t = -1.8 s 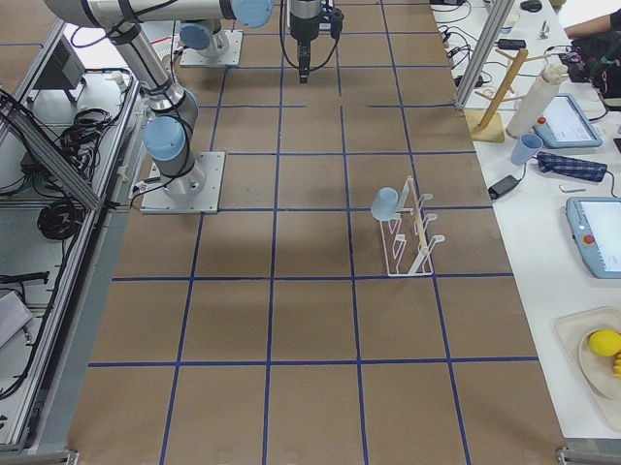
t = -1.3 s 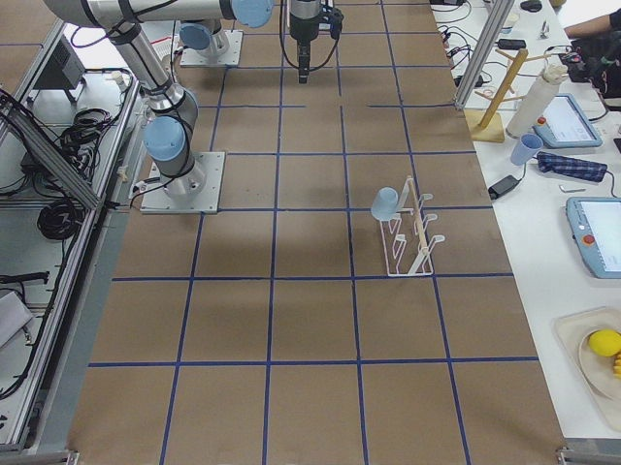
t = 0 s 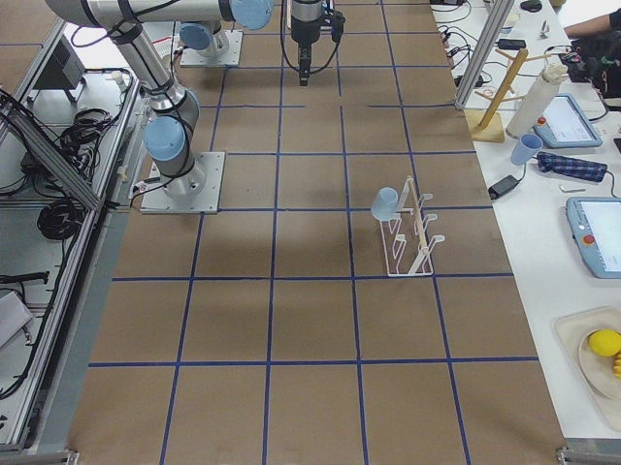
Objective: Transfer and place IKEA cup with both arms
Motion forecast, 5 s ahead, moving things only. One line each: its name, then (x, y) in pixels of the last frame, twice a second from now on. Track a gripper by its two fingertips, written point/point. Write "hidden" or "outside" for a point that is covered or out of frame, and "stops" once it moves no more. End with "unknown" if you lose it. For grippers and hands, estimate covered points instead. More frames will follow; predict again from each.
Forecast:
robot's right gripper: (305, 66)/(304, 86) (309, 76)/(306, 97) (318, 90)/(317, 111) (336, 120)/(340, 143) (357, 144)/(366, 166) (368, 166)/(380, 187) (376, 177)/(391, 197) (379, 183)/(393, 204) (381, 187)/(395, 208) stops

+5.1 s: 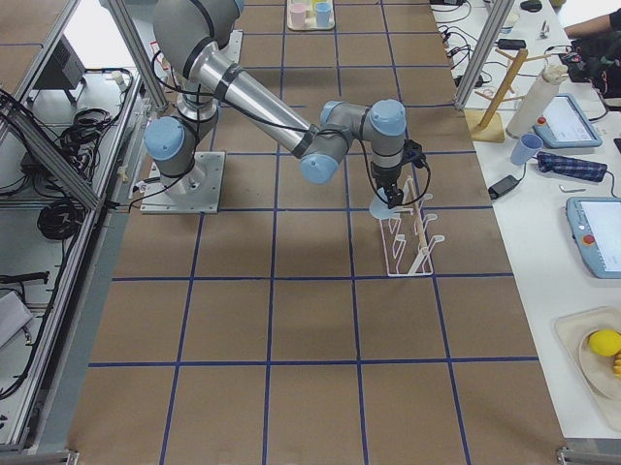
light blue cup: (383, 203) (385, 202) (386, 197) (384, 185) (382, 173) (372, 135) (363, 100) hidden hidden hidden hidden
robot's right gripper: (381, 191)/(393, 210) (382, 193)/(392, 208) (387, 190)/(398, 205) (387, 180)/(398, 194) (382, 165)/(393, 179) (371, 122)/(382, 136) (360, 83)/(367, 97) (343, 37)/(346, 55) outside/(347, 15) outside/(349, 4) outside

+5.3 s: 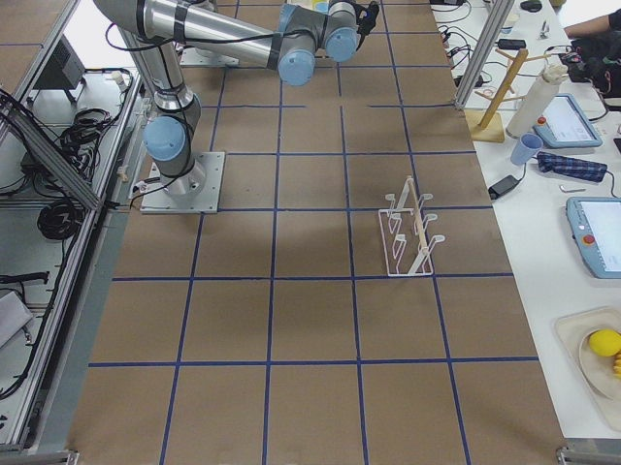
robot's right gripper: outside outside outside outside outside outside outside/(346, 3) outside/(353, 27) (349, 28)/(335, 57) (324, 54)/(316, 79) (312, 75)/(309, 94)

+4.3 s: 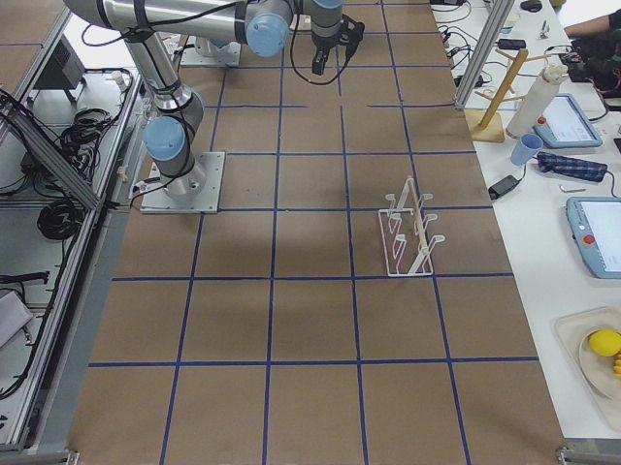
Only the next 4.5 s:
robot's right gripper: (332, 45)/(322, 72) (316, 70)/(311, 90) (308, 77)/(308, 95) (307, 76)/(307, 95) stops

